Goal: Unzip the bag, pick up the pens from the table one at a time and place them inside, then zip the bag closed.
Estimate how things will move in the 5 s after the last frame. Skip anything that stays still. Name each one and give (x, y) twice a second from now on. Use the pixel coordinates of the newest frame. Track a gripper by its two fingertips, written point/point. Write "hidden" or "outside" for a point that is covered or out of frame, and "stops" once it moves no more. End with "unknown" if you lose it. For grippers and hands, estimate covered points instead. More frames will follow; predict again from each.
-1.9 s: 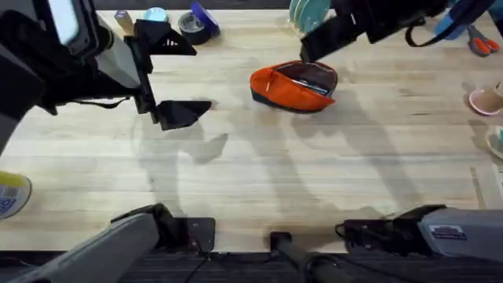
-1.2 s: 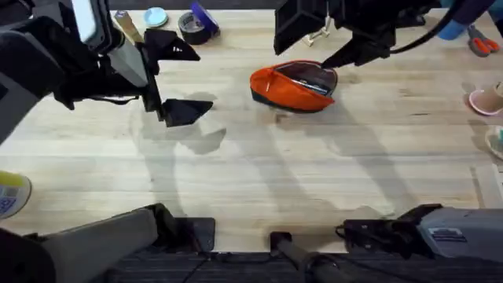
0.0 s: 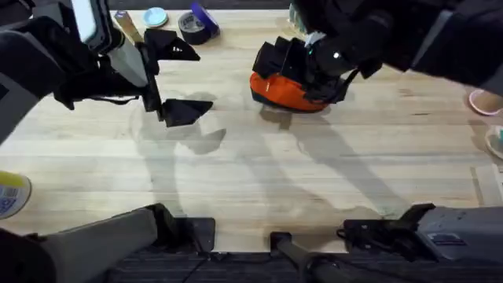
robot's right gripper: (269, 76)/(305, 93) (260, 70)/(293, 87) (257, 73)/(291, 86) (247, 71)/(281, 81) (249, 69)/(278, 78) (255, 70)/(274, 76) (259, 71)/(269, 74) (262, 72)/(265, 73) (263, 73)/(263, 73) (264, 71)/(264, 71) (266, 66)/(266, 66)

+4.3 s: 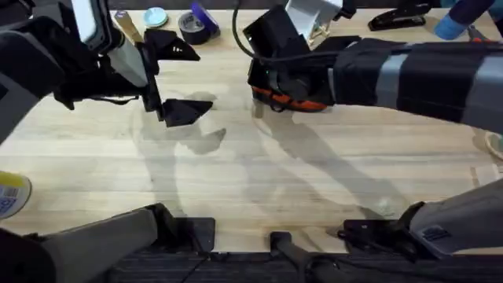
robot's left gripper: (200, 60)/(212, 100) (200, 60)/(212, 100) (200, 60)/(212, 100) (200, 60)/(211, 100) (199, 56)/(211, 96) (201, 53)/(212, 94) (224, 52)/(231, 90) (240, 52)/(248, 84) (253, 58)/(259, 86) (265, 64)/(270, 92) (269, 79)/(269, 79)
robot's right gripper: (263, 73)/(264, 73) (265, 68)/(266, 68) (267, 62)/(267, 62) stops

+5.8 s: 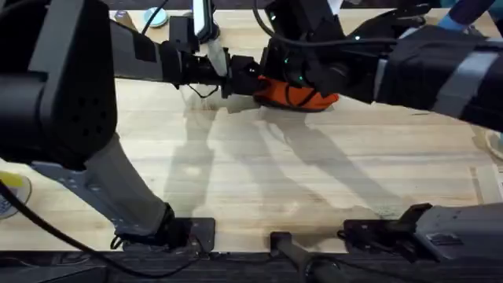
robot's right gripper: (275, 62)/(275, 62) (284, 62)/(284, 62) (297, 62)/(297, 62) (326, 54)/(326, 54) (344, 43)/(344, 43) (316, 51)/(348, 53) (313, 31)/(361, 30) (292, 40)/(334, 34) (277, 38)/(316, 33) stops

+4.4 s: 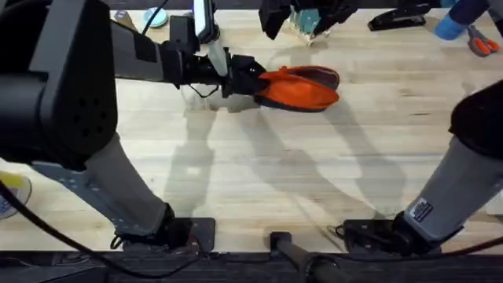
robot's right gripper: (275, 34)/(314, 30) (274, 33)/(313, 29) (275, 46)/(313, 41) (273, 63)/(309, 59) (271, 69)/(305, 64) (272, 72)/(305, 67) (276, 72)/(294, 70) (284, 71)/(290, 71) (287, 71)/(287, 71) (288, 72)/(288, 72) (289, 64)/(289, 64)

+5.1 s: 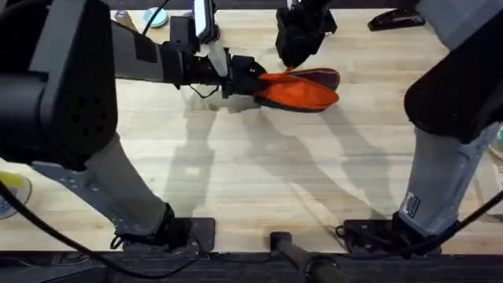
robot's right gripper: (291, 63)/(292, 63) (296, 59)/(296, 59) (324, 49)/(324, 49) (351, 30)/(351, 30) (347, 14)/(386, 14) outside (377, 41)/(426, 9) (355, 41)/outside (325, 66)/(333, 27) (307, 82)/(304, 46) (301, 87)/(298, 55)

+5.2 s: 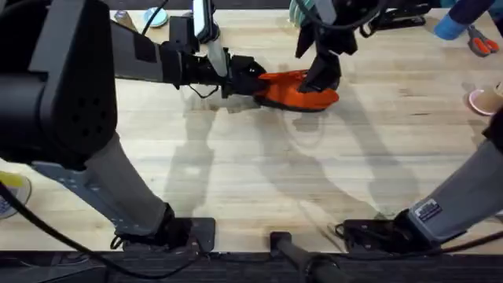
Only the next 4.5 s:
robot's right gripper: (297, 87)/(296, 56) (288, 93)/(289, 63) (296, 91)/(299, 61) (295, 88)/(298, 64) (295, 80)/(297, 70) (296, 75)/(296, 75) (296, 74)/(296, 74) (299, 77)/(299, 77) (307, 71)/(307, 71) (323, 71)/(323, 71)

